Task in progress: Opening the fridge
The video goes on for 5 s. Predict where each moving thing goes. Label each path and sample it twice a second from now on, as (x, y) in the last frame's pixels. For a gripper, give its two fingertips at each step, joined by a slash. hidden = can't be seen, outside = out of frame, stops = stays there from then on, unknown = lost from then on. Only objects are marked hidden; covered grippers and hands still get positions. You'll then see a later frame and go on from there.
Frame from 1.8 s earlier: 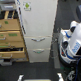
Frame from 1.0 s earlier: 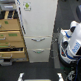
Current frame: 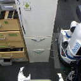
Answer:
robot's right gripper: (25, 68)/(30, 73) (24, 57)/(29, 61) (24, 51)/(30, 53) (23, 45)/(29, 47) (23, 38)/(29, 39) (24, 33)/(29, 34) (23, 30)/(29, 32) (21, 29)/(26, 31) (19, 26)/(25, 28) (19, 22)/(25, 23) (20, 21)/(26, 22)

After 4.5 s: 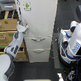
white fridge door: (37, 16) (37, 16) (37, 16) (37, 16) (37, 16) (37, 16) (37, 16) (37, 17) (37, 18) (37, 20) (38, 24)
robot's right gripper: (19, 22)/(25, 23) (20, 21)/(26, 22) (22, 25)/(26, 26) (22, 27)/(25, 27) (22, 27)/(25, 28) (22, 28)/(24, 28) (23, 28)/(24, 28) (22, 28)/(23, 29) (22, 32)/(24, 32) (24, 37)/(25, 37) (25, 49)/(25, 49)

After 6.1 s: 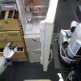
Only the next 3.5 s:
white fridge door: (48, 31) (56, 32) (62, 32) (62, 32) (67, 30) (70, 27) (71, 26) (70, 28)
robot's right gripper: (11, 43)/(15, 45) (8, 38)/(14, 39) (14, 33)/(20, 35) (40, 36)/(46, 42) (66, 42)/(73, 51) outside (64, 42)/(68, 51) (38, 47)/(43, 54)

